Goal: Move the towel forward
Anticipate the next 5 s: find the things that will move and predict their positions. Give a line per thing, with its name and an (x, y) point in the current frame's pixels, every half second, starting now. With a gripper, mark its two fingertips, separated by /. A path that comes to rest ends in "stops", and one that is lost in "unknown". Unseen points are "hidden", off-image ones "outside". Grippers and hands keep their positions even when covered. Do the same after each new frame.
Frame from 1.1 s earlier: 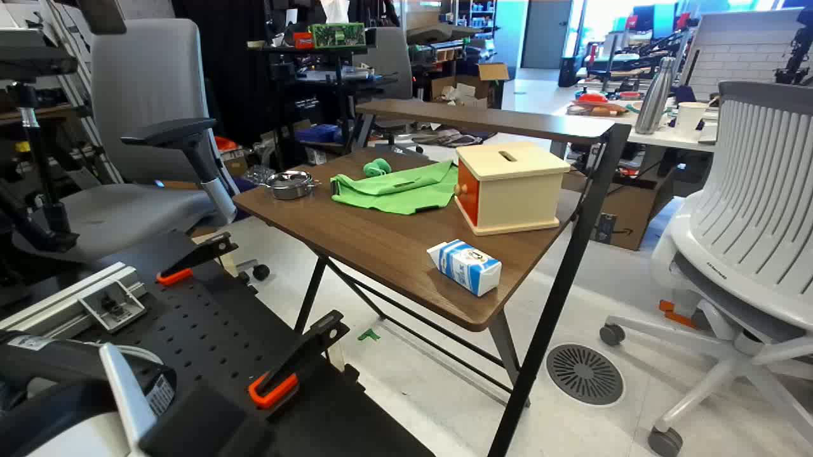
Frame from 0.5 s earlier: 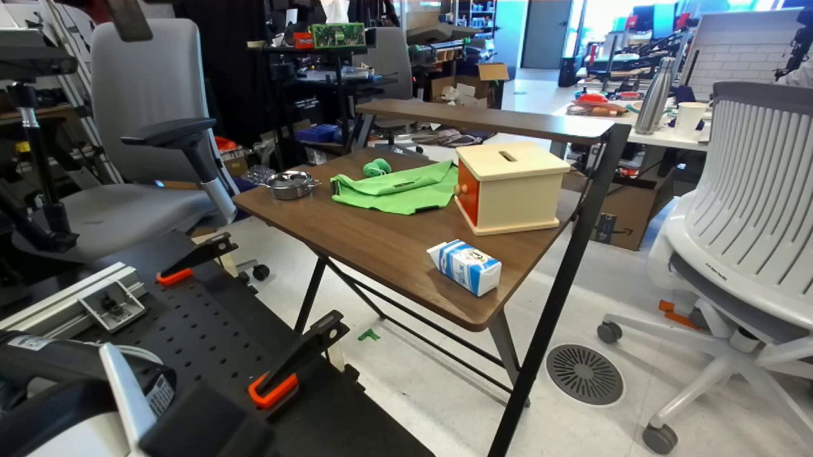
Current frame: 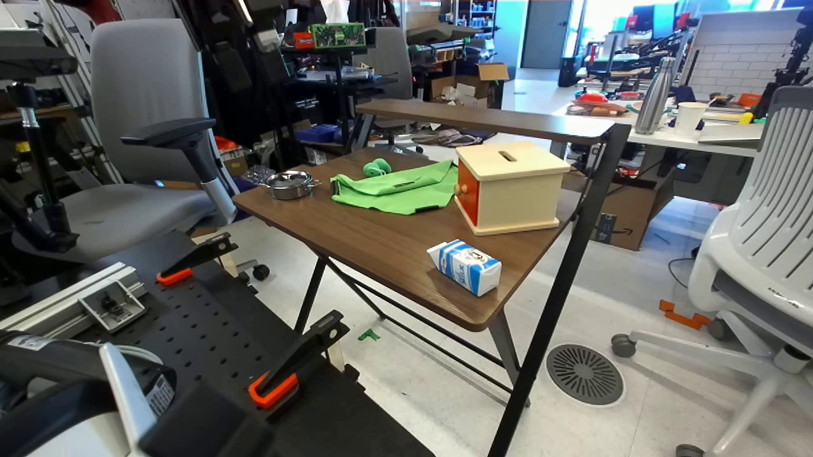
gripper: (277, 79)/(243, 87) (326, 126)/(295, 120) (331, 131)/(301, 123) (354, 122)/(323, 111) (368, 128)/(340, 117) (384, 141)/(360, 130) (399, 168)/(377, 155) (406, 186)/(388, 173) (413, 190)/(393, 178) (416, 194)/(394, 183) (414, 198)/(393, 187)

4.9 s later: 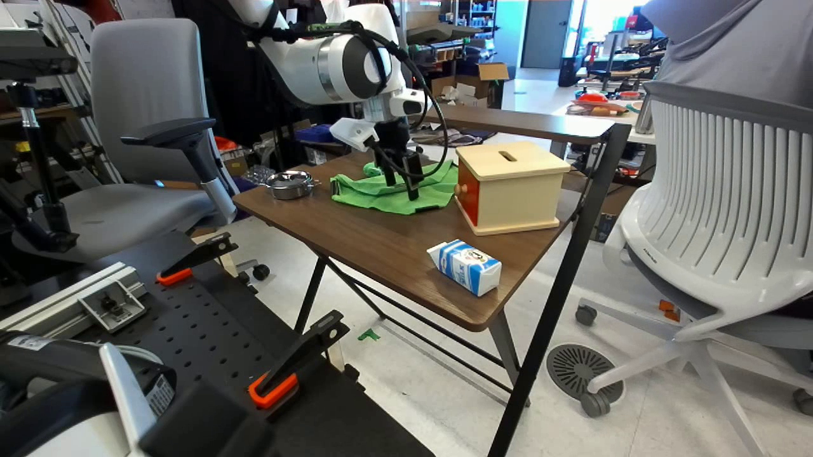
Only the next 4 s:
green towel: (398, 188) (394, 190) (381, 196) (365, 206) (356, 217) (347, 228) (371, 235) (380, 235) (379, 232)
gripper: (414, 198)/(393, 186) (413, 198)/(391, 187) (396, 202)/(373, 191) (380, 217)/(355, 205) (363, 233)/(334, 221) (355, 243)/(326, 230) (391, 250)/(361, 235) (402, 250)/(371, 234) (397, 216)/(367, 202)

